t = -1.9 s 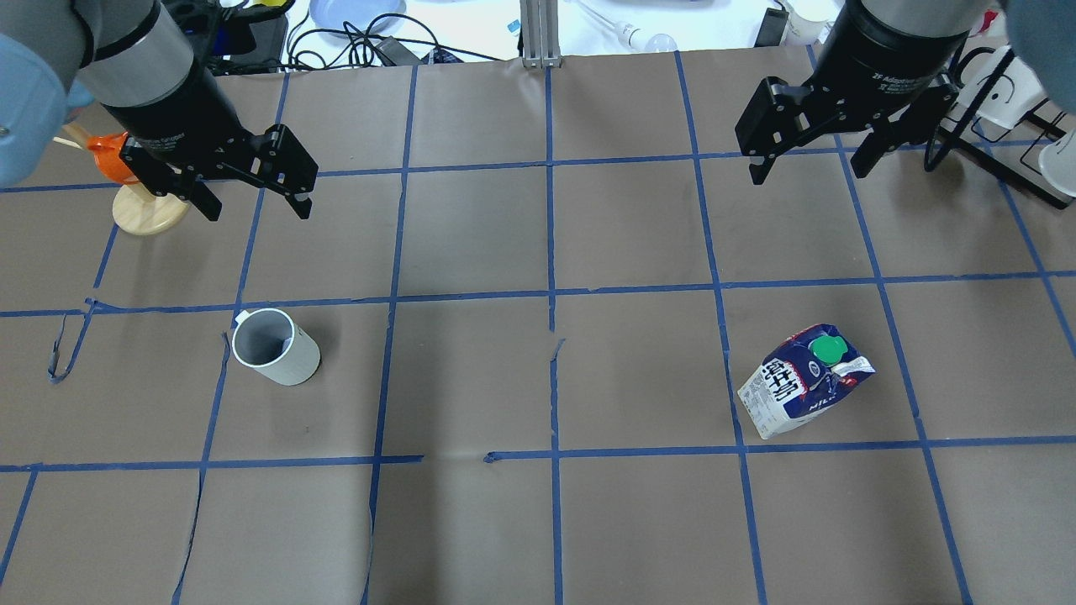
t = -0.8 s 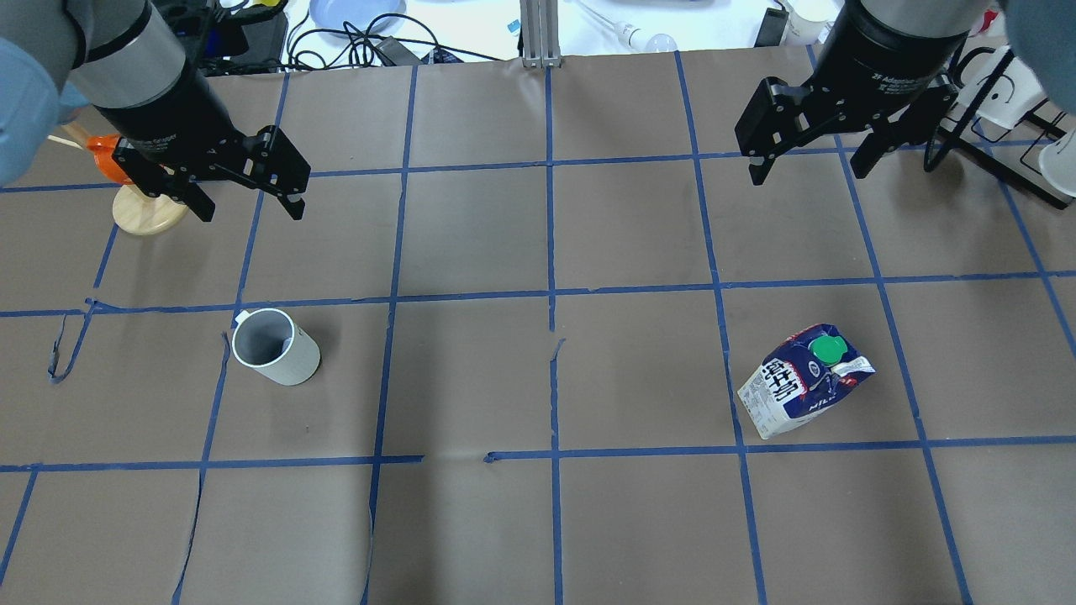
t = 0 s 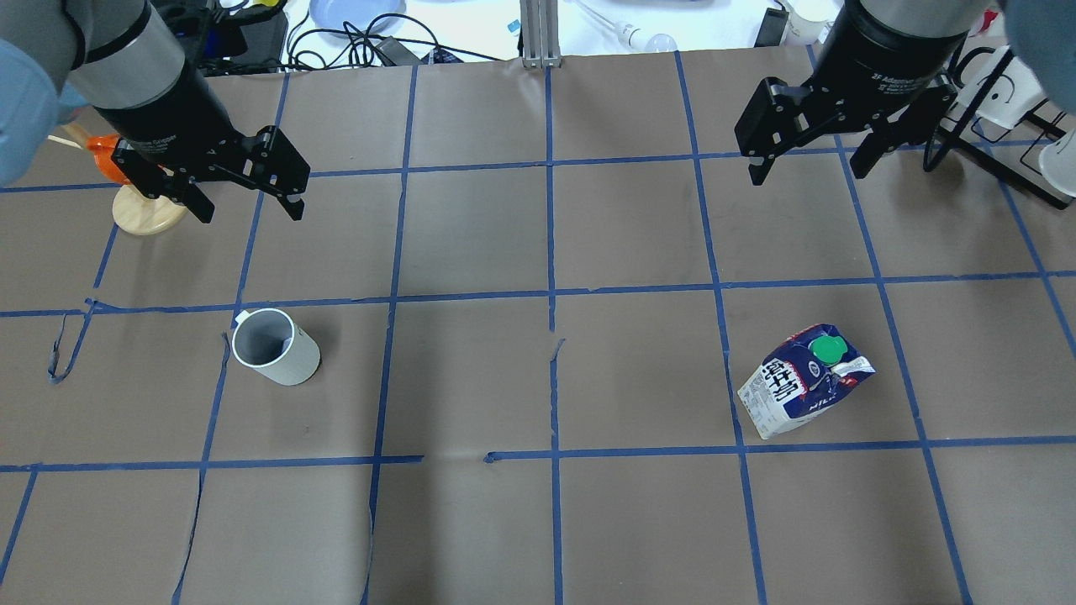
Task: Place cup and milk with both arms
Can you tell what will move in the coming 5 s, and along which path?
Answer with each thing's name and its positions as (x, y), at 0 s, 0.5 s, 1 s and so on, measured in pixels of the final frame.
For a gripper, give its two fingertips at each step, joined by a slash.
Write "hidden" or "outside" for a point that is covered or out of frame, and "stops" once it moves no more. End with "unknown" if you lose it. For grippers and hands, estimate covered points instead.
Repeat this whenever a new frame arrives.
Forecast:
white mug: (276, 346) (276, 346) (276, 346) (276, 346) (276, 346) (276, 346) (277, 344) (289, 311) (315, 244) (386, 195) (461, 197)
robot's left gripper: (214, 216)/(297, 213) (214, 217)/(296, 213) (167, 241)/(245, 228) (172, 310)/(241, 287) (190, 337)/(254, 310) (206, 352)/(268, 323) (228, 358)/(273, 335) (256, 334)/(259, 332) (280, 258)/(283, 256) (353, 209)/(355, 207) (439, 203)/(442, 201)

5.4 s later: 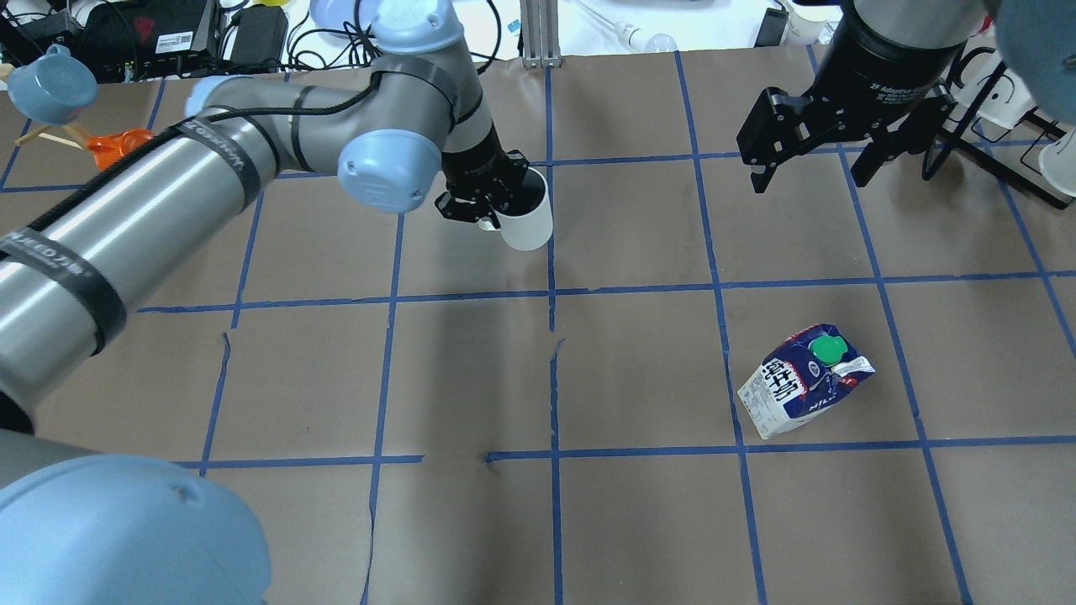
white mug: (523, 208) (547, 231) (548, 249) stops
blue and white milk carton: (804, 382) (804, 382) (804, 382) (804, 382) (804, 382) (804, 375) (774, 311) (707, 225) (657, 220) (627, 229) (627, 229)
robot's left gripper: (499, 225)/(502, 223) (523, 243)/(526, 241) (523, 262)/(526, 260) (494, 253)/(538, 226) (385, 182)/(452, 162) (289, 159)/(360, 137) (231, 167)/(306, 151) (217, 174)/(293, 159) (193, 173)/(270, 162) (192, 178)/(270, 166) (190, 186)/(269, 174)
robot's right gripper: (761, 183)/(855, 179) (761, 203)/(852, 199) (776, 285)/(857, 271) (782, 347)/(855, 328) (794, 372)/(857, 352) (809, 369)/(837, 359) (788, 306)/(818, 301) (719, 209)/(748, 211) (637, 193)/(664, 197) (628, 204)/(657, 208) (622, 188)/(674, 192)

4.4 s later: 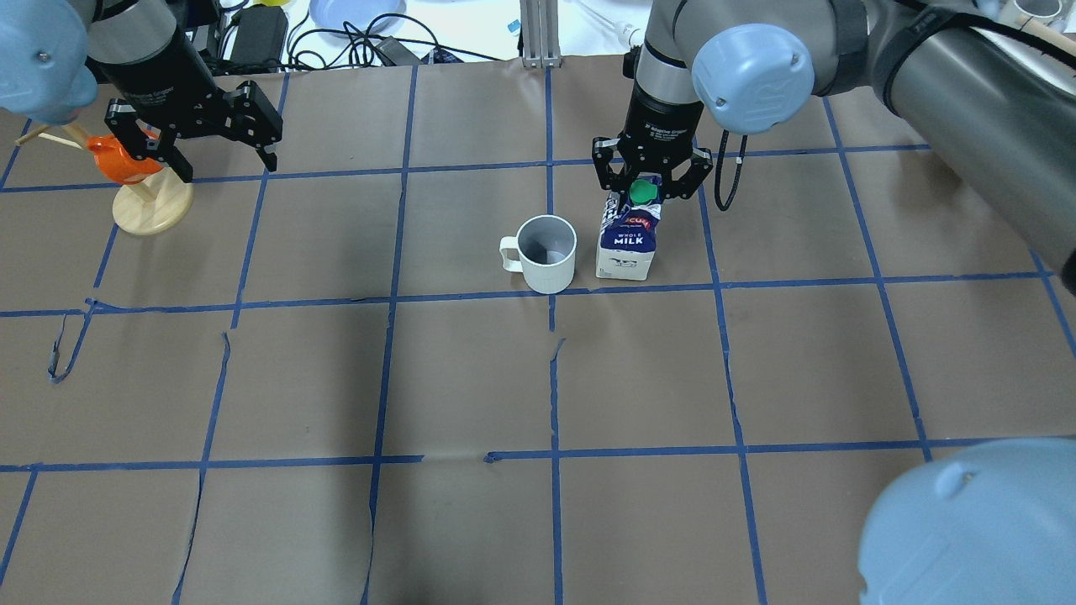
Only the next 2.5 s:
robot's left gripper: (192, 177)/(270, 165) (190, 186)/(269, 174) (190, 180)/(271, 168) (187, 187)/(271, 175) (209, 196)/(294, 188) (211, 198)/(297, 191)
robot's right gripper: (628, 203)/(656, 207) (624, 193)/(668, 197) (657, 129)/(735, 135) (731, 149)/(820, 149) (738, 171)/(828, 171) (739, 171)/(829, 170)

